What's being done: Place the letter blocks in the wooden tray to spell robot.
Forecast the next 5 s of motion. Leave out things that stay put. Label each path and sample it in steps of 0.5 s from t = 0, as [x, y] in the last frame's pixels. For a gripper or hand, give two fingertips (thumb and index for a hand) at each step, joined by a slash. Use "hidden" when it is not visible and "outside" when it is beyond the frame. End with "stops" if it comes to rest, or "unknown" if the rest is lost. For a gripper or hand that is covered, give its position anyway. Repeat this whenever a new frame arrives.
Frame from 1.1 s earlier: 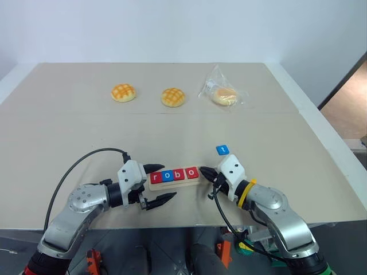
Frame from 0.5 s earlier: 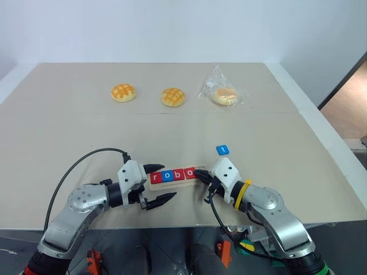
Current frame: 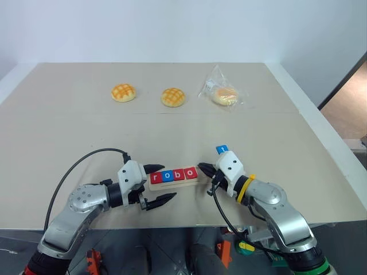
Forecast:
blue letter t block: [222, 150] [222, 150] [222, 150] [222, 150] [223, 150] [224, 152] [224, 155] [222, 158] [222, 158] [220, 159] [215, 162]
right gripper: [198, 163]/[197, 165] [193, 167]/[191, 169] [209, 148]/[202, 156] [219, 138]/[212, 154] [217, 142]/[214, 162] [220, 145]/[217, 165] [220, 148]/[216, 167] [218, 150]/[214, 165] [218, 148]/[214, 162] [218, 154]/[213, 163] [213, 158]/[207, 164]
human hand: outside outside outside outside [6, 183]/[16, 178] [6, 195]/[16, 189] [1, 215]/[10, 206] outside [1, 192]/[9, 184] outside outside

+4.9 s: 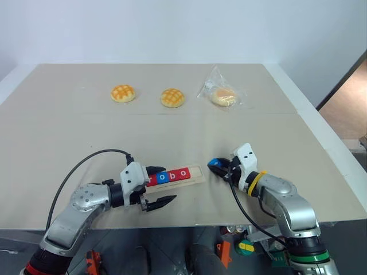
blue letter t block: [215, 163] [215, 156] [206, 167] [201, 170] [197, 171] [196, 171] stops
left gripper: [166, 168]/[177, 195] [167, 167]/[178, 193] [165, 166]/[176, 192] [162, 166]/[174, 191] [162, 166]/[174, 191] [162, 166]/[174, 191] [162, 166]/[174, 191] [159, 165]/[173, 189] [154, 162]/[170, 185] stops
right gripper: [213, 159]/[207, 165] [213, 151]/[207, 159] [202, 162]/[200, 173] [196, 164]/[196, 176] [192, 166]/[192, 178] [190, 165]/[191, 177] [188, 160]/[190, 180] [193, 152]/[192, 169] [201, 153]/[200, 158] [200, 159]/[199, 161] [197, 163]/[195, 165]

